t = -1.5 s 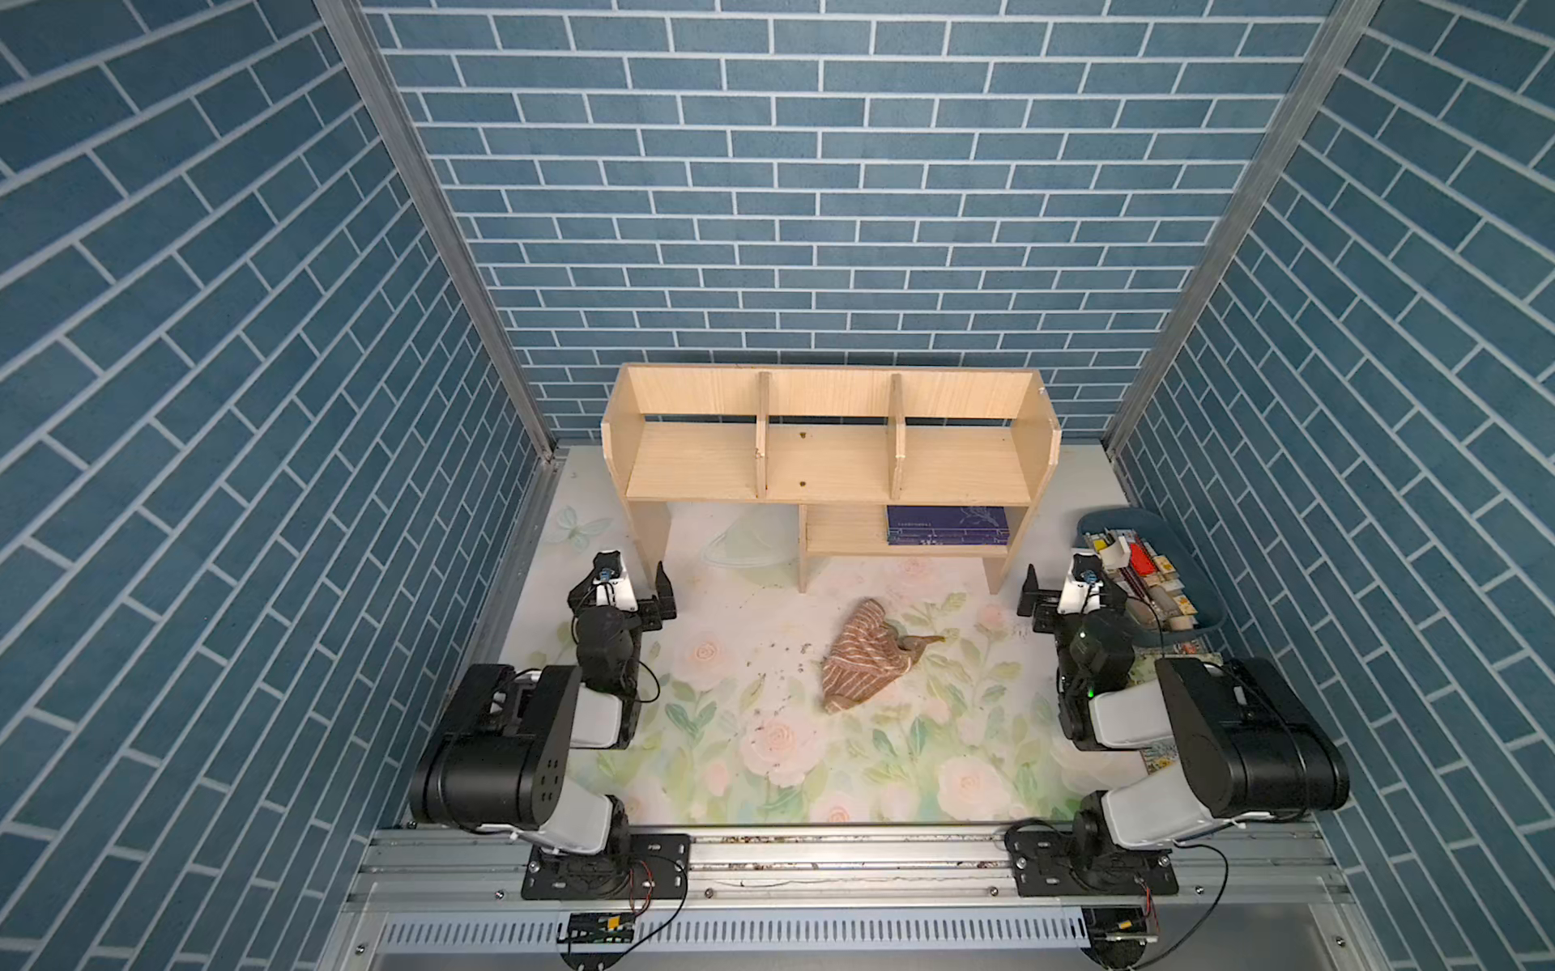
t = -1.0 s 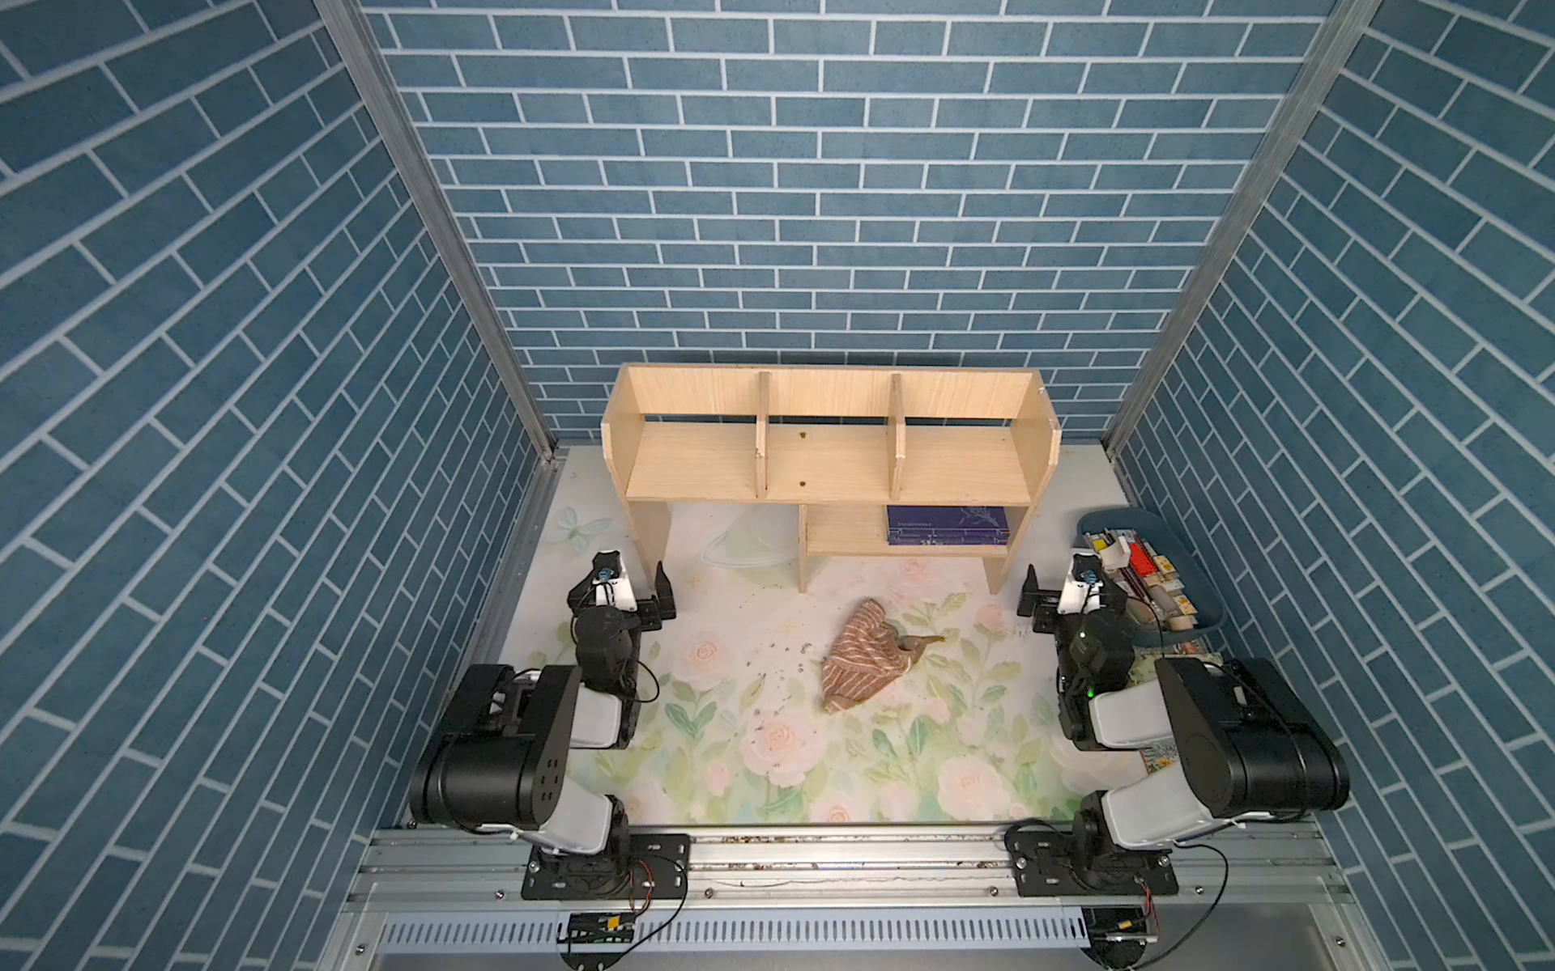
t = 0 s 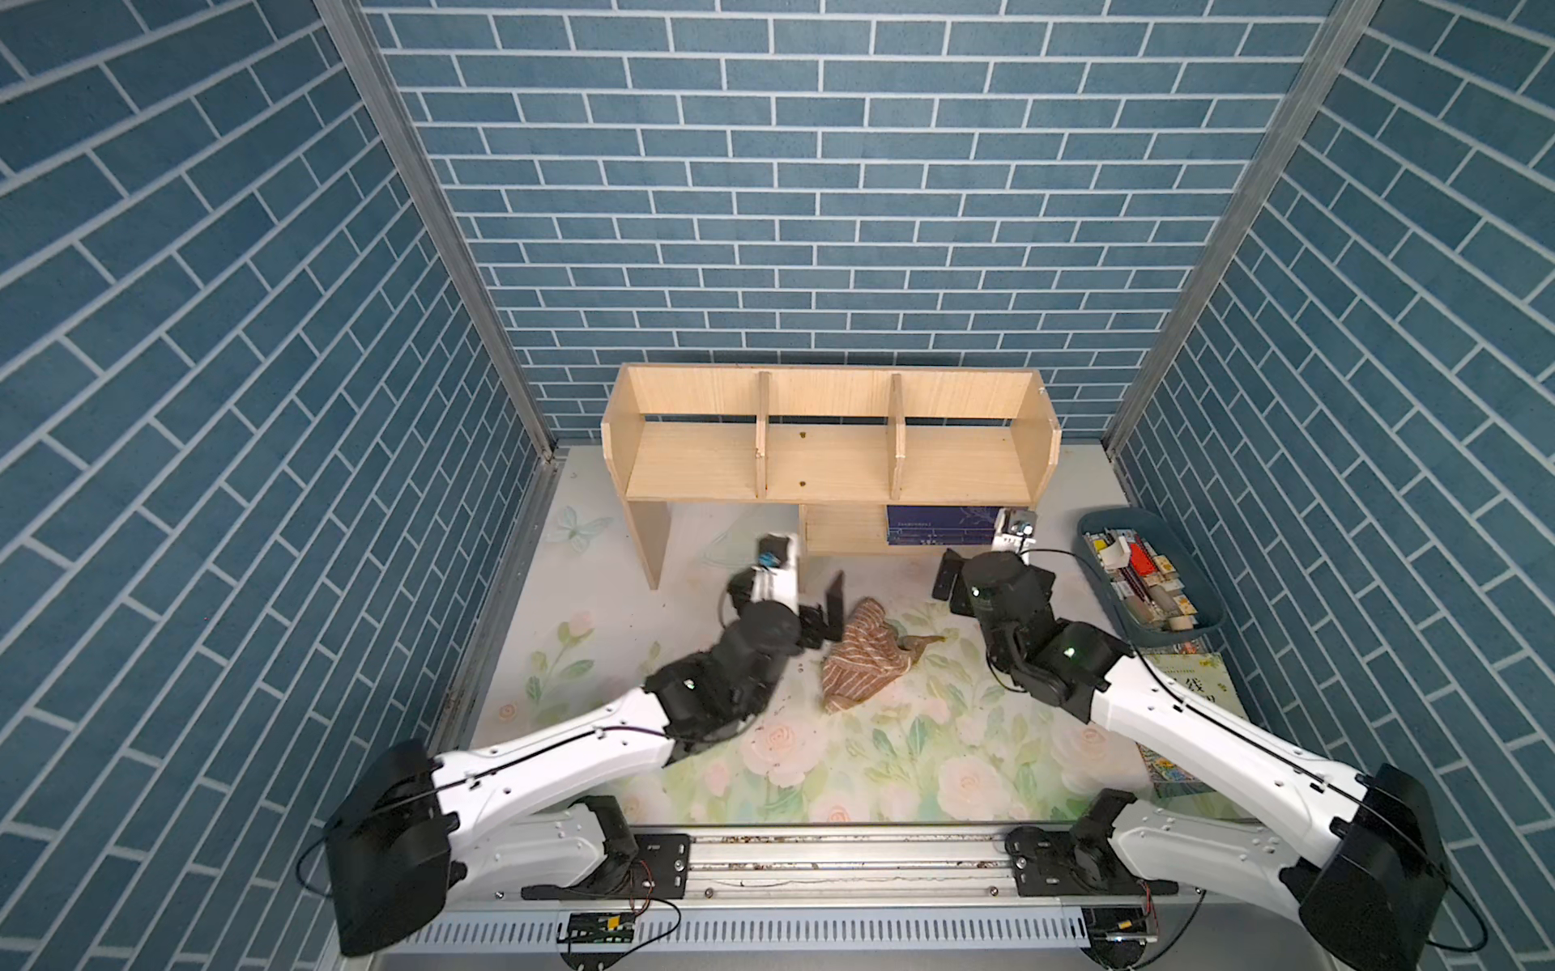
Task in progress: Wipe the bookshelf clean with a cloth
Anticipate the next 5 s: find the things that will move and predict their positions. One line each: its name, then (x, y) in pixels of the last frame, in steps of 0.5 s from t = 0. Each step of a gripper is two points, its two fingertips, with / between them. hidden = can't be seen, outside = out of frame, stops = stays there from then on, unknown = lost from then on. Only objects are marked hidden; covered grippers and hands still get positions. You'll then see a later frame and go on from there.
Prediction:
brown striped cloth: (867, 655) (869, 655) (870, 655) (880, 629) (894, 596) (864, 500) (835, 498) (821, 550) (812, 561) (809, 561) (806, 538)
robot's left gripper: (771, 562)/(838, 573) (699, 556)/(770, 548) (663, 550)/(734, 536) (680, 548)/(749, 537) (739, 532)/(810, 537) (590, 453)/(661, 424) (583, 461)/(645, 432) (606, 471)/(659, 449) (609, 469)/(653, 452) (605, 474)/(648, 456) (615, 472)/(641, 461)
robot's right gripper: (952, 553)/(1020, 566) (910, 646)/(970, 647) (845, 679)/(878, 673) (920, 615)/(924, 616) (881, 632)/(884, 631) (868, 482)/(873, 481) (840, 552)/(844, 551) (805, 533)/(809, 532) (799, 572)/(802, 571) (800, 581)/(803, 580) (800, 559)/(804, 558)

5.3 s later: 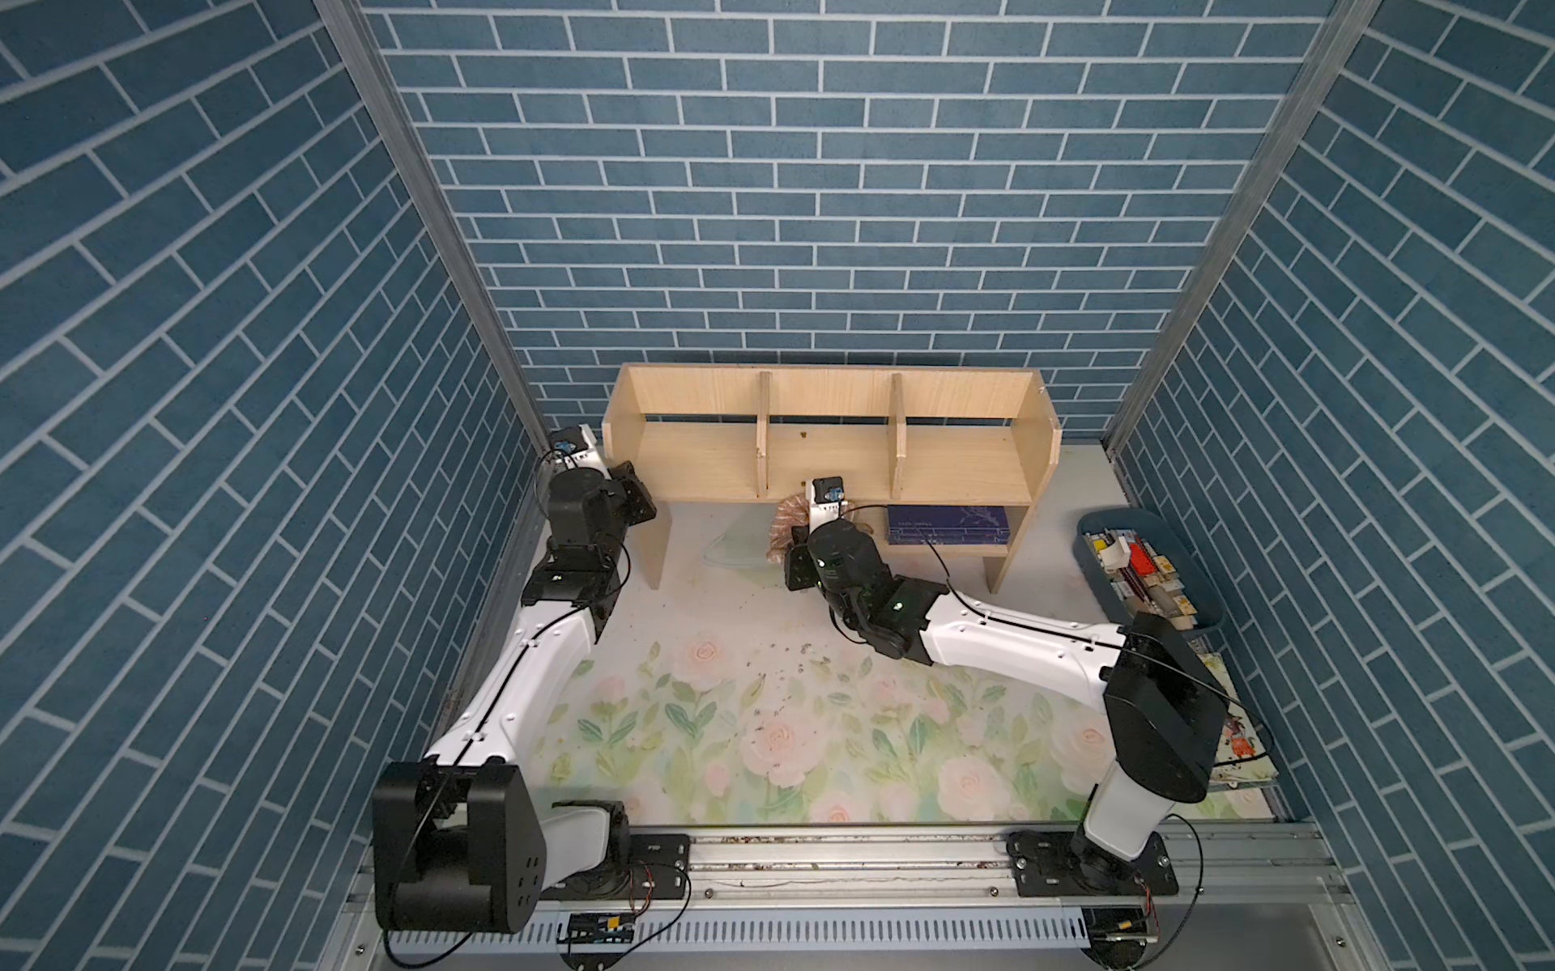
brown striped cloth: (804, 524) (832, 520) (920, 519) (973, 522) (835, 536) (902, 575) (1030, 534) (1016, 539) (903, 561) (814, 561) (734, 543)
robot's right gripper: (796, 527)/(799, 527) (813, 585)/(816, 584) (934, 526)/(938, 527) (994, 542)/(997, 542) (816, 527)/(820, 526) (879, 598)/(882, 598) (1022, 559)/(1026, 560) (1018, 562)/(1022, 563) (943, 570)/(946, 570) (810, 561)/(813, 561) (757, 516)/(761, 515)

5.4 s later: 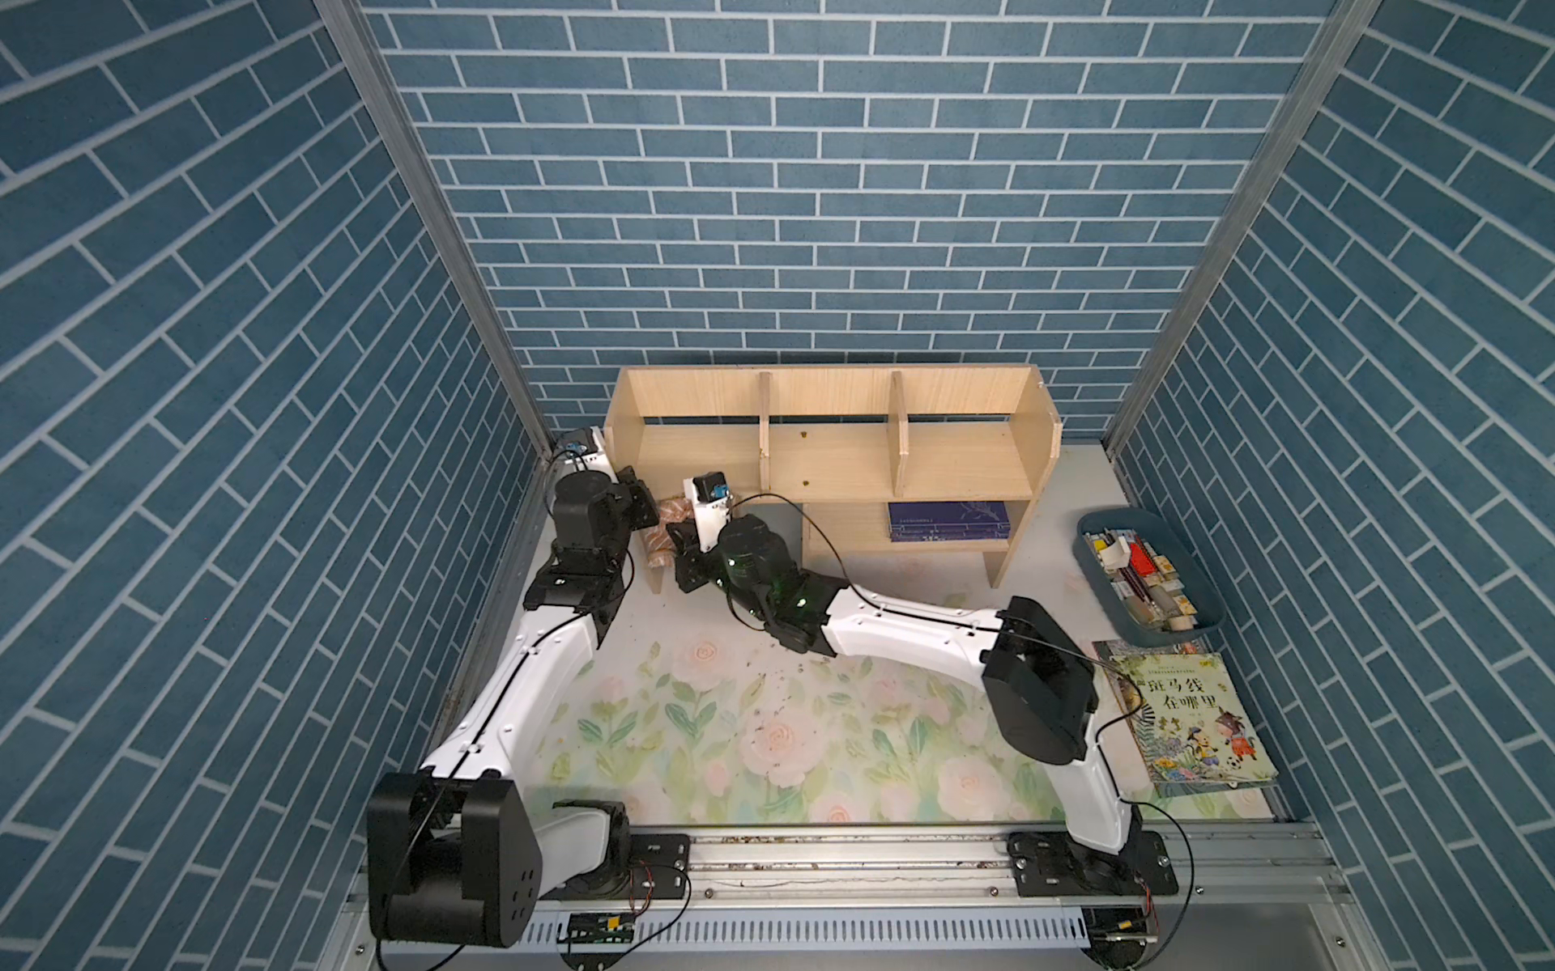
brown striped cloth: (671, 529) (661, 609) (787, 524) (802, 555) (849, 537) (893, 489) (919, 459) (945, 428) (974, 422) (968, 431) (959, 422)
robot's right gripper: (666, 525)/(670, 524) (653, 611)/(656, 609) (784, 520)/(787, 519) (810, 582)/(814, 581) (859, 521)/(863, 520) (985, 459)/(990, 460) (952, 470)/(956, 471) (974, 431)/(978, 432) (956, 467)/(960, 468) (970, 410)/(974, 411) (981, 470)/(985, 471)

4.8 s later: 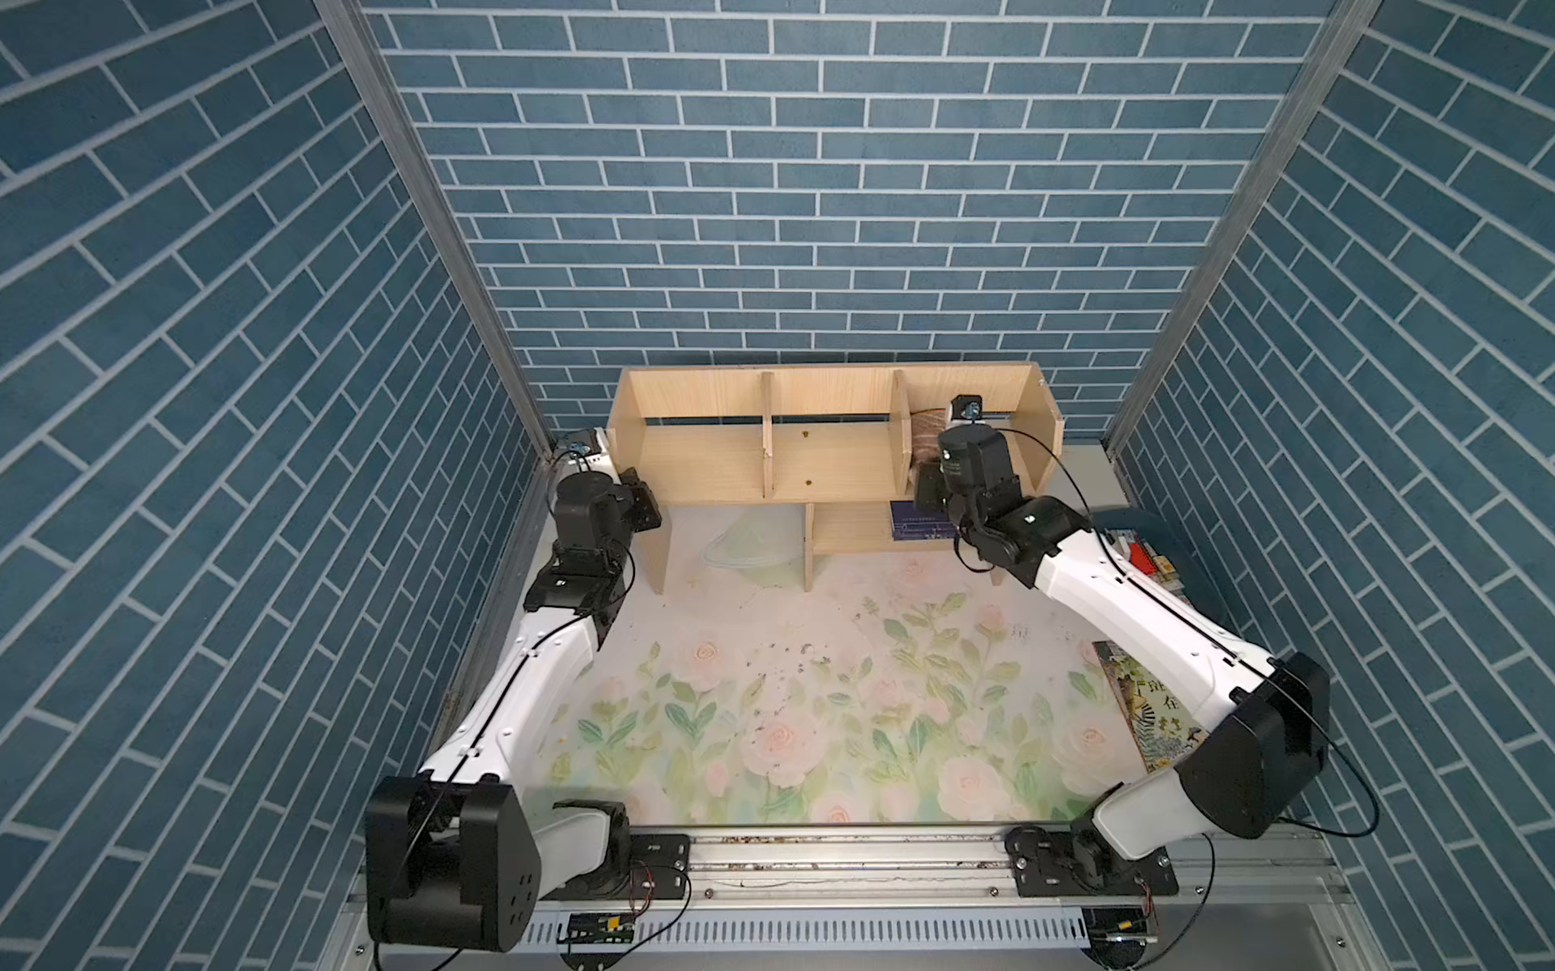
brown striped cloth: (933, 444) (999, 388) (836, 381) (833, 432) (812, 422) (821, 439) (804, 367) (867, 374) (836, 426) (816, 471) (804, 512)
robot's left gripper: (624, 475)/(636, 472) (624, 475)/(636, 472) (624, 475)/(636, 472) (627, 475)/(640, 472) (627, 475)/(639, 472) (628, 475)/(640, 472) (627, 475)/(639, 472) (631, 475)/(643, 472) (615, 481)/(652, 471) (553, 430)/(617, 405) (777, 462)/(827, 490)
robot's right gripper: (938, 462)/(942, 462) (1001, 396)/(1006, 397) (844, 397)/(849, 396) (853, 457)/(857, 456) (819, 428)/(823, 428) (825, 460)/(829, 459) (814, 368)/(818, 368) (888, 401)/(893, 401) (822, 471)/(825, 470) (809, 482)/(813, 479) (788, 549)/(792, 545)

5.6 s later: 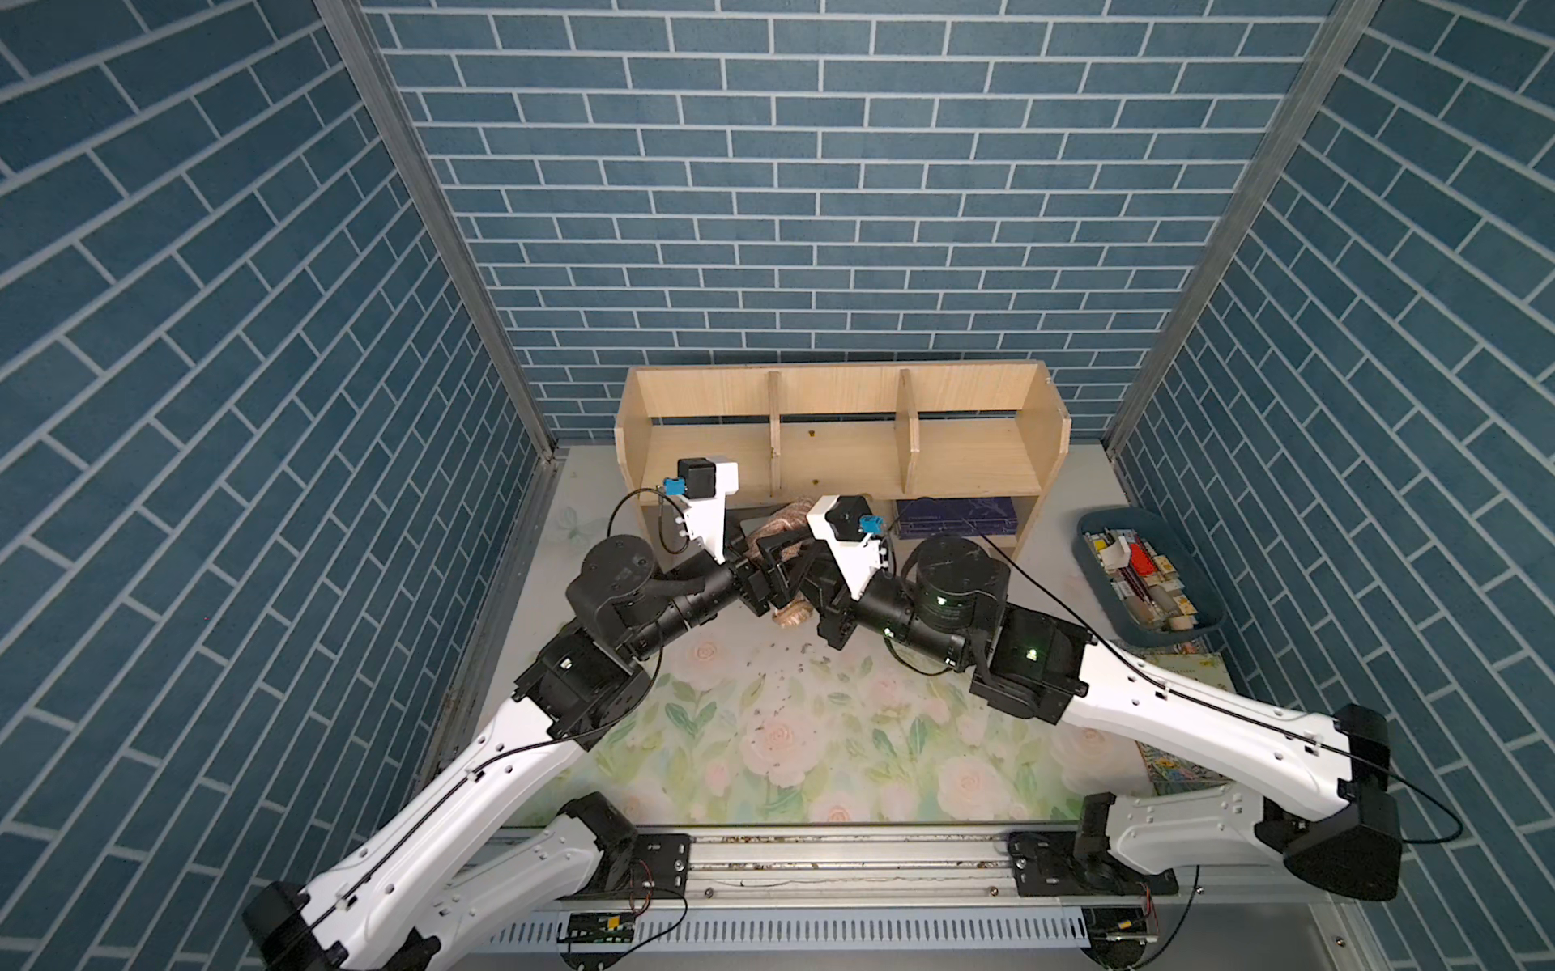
brown striped cloth: (790, 561) (777, 556) (731, 479) (716, 460) (726, 461) (726, 465) (729, 460) (733, 451) (722, 469) (715, 462) (688, 432)
robot's left gripper: (796, 510)/(829, 531) (783, 503)/(789, 505) (694, 391)/(702, 390) (711, 424)/(718, 424) (693, 424)/(745, 421) (699, 423)/(714, 422) (734, 440)/(737, 440) (737, 385)/(740, 384) (672, 440)/(737, 435) (660, 445)/(707, 441) (716, 447)/(719, 447)
robot's right gripper: (775, 559)/(779, 555) (771, 561)/(789, 541) (974, 456)/(1035, 465) (1063, 423)/(1115, 441) (1044, 459)/(1072, 466) (1046, 465)/(1055, 467) (1045, 471)/(1054, 472) (1030, 463)/(1039, 463) stops

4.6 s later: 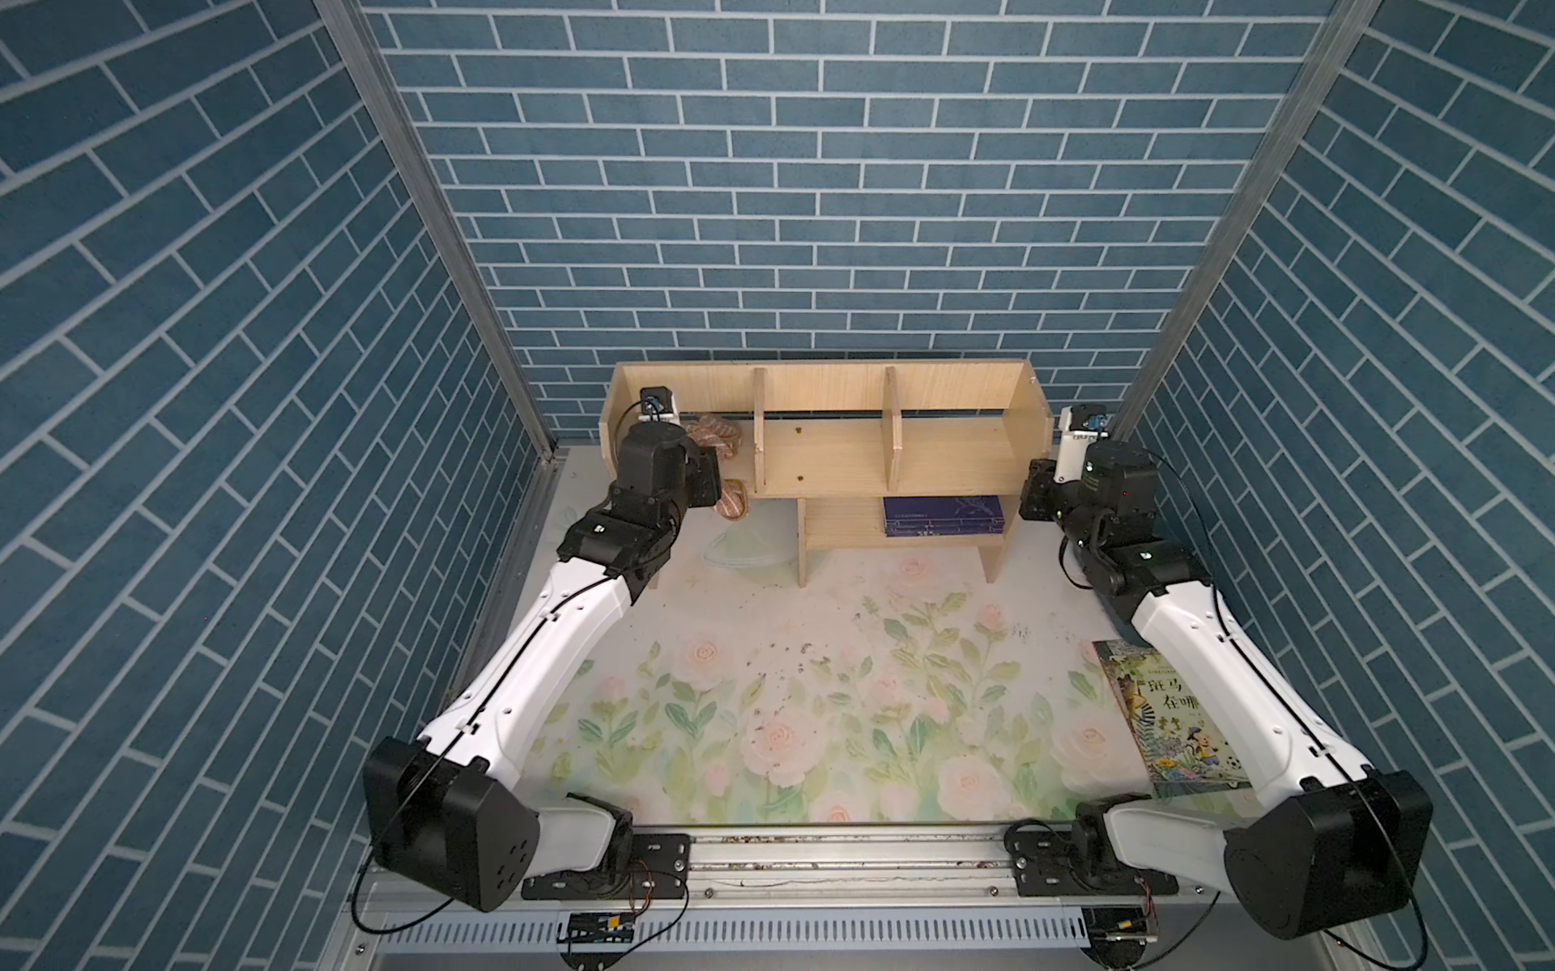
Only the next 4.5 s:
brown striped cloth: (714, 459) (681, 425) (648, 392) (633, 394) (687, 437) (688, 432) (639, 396) (673, 444) (724, 415) (651, 430)
robot's left gripper: (661, 455)/(707, 451) (722, 442)/(726, 442) (672, 350)/(676, 350) (591, 403)/(595, 401) (668, 466)/(672, 466) (732, 408)/(735, 408) (612, 384)/(616, 382) (677, 462)/(680, 461) (711, 383)/(714, 382) (627, 422)/(631, 421)

